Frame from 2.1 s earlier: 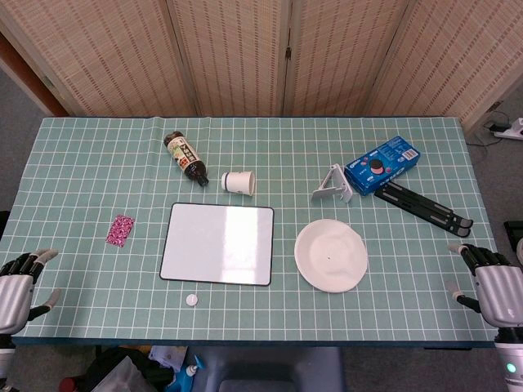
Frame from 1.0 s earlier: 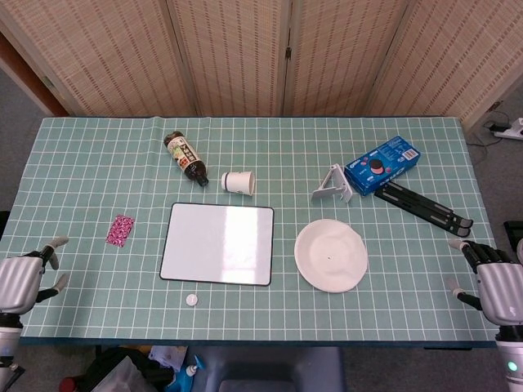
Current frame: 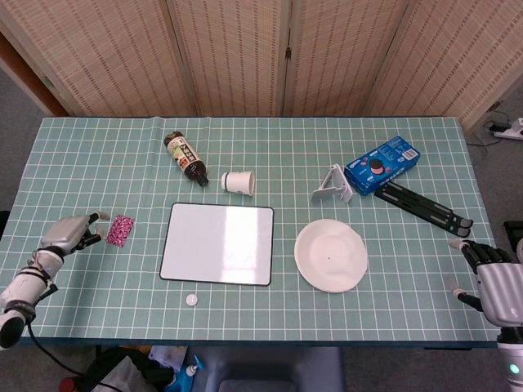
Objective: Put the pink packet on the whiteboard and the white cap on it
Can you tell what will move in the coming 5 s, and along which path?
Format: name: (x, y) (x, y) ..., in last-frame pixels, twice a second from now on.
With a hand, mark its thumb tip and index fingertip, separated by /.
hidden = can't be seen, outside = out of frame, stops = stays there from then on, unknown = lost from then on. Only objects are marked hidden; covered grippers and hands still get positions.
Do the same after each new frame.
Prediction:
pink patterned packet: (120, 230) (120, 230) (120, 231) (120, 238) (121, 246) (122, 245) (123, 244) (123, 244) (122, 244) (121, 241) (120, 239)
left hand: (102, 228)/(109, 218) (114, 216)/(121, 215) (116, 216)/(119, 216) (120, 225)/(122, 223) (127, 233)/(132, 231) (129, 240)/(135, 228) (122, 256)/(133, 228) (123, 257)/(132, 228) (121, 258)/(128, 219) (113, 253)/(118, 212) (112, 250)/(116, 218)
right hand: (449, 278)/(449, 242) (449, 278)/(448, 242) (451, 280)/(450, 243) (450, 279)/(449, 243) (451, 280)/(450, 243) (453, 282)/(452, 245) (452, 282)/(452, 245) (454, 283)/(454, 247) (455, 284)/(455, 247) (456, 285)/(457, 248) (457, 285)/(458, 249)

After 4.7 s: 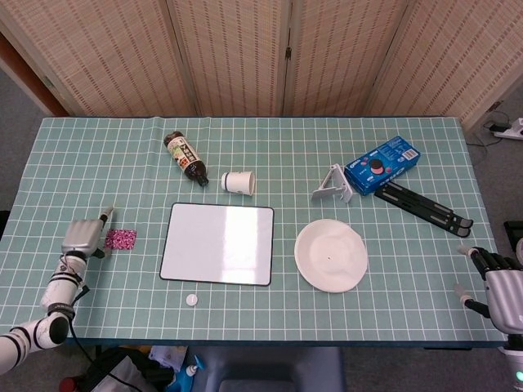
pink patterned packet: (120, 239) (120, 239) (120, 239) (121, 240) (127, 240) (151, 240) (186, 245) (199, 253) stops
left hand: (110, 250)/(113, 208) (113, 251)/(118, 224) (116, 251)/(120, 228) (118, 251)/(122, 229) (124, 250)/(127, 229) (147, 250)/(152, 228) (179, 256)/(189, 233) (189, 263)/(202, 235) (188, 285)/(207, 261) (187, 304)/(208, 289) (188, 306)/(208, 294)
right hand: (457, 285)/(458, 249) (457, 286)/(458, 250) (460, 286)/(460, 249) (460, 286)/(461, 249) (460, 285)/(461, 249) (461, 285)/(462, 248) (465, 286)/(466, 249) (467, 287)/(469, 249) (462, 286)/(464, 249) stops

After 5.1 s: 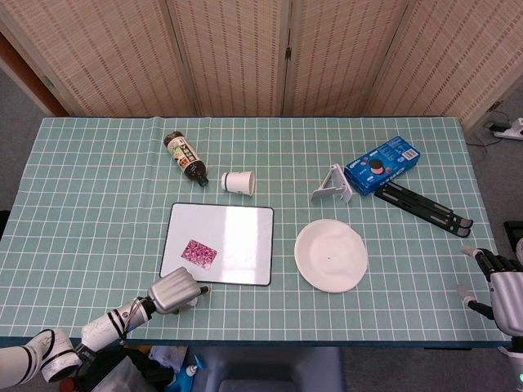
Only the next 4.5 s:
small white cap: (191, 300) (192, 299) (192, 299) (190, 299) (192, 279) (199, 258) (204, 255) stops
left hand: (189, 306)/(208, 294) (188, 305)/(201, 293) (188, 305)/(199, 293) (186, 305)/(198, 293) (186, 285)/(198, 274) (195, 265)/(205, 250) (196, 261)/(213, 238) (178, 252)/(194, 217) (120, 249)/(121, 213) (76, 269)/(69, 233)
right hand: (459, 286)/(461, 249) (460, 287)/(463, 250) (462, 287)/(463, 250) (463, 287)/(464, 250) (462, 287)/(464, 249) (463, 286)/(465, 248) (466, 286)/(469, 249) (466, 286)/(469, 248) (457, 283)/(459, 246) (446, 282)/(445, 247)

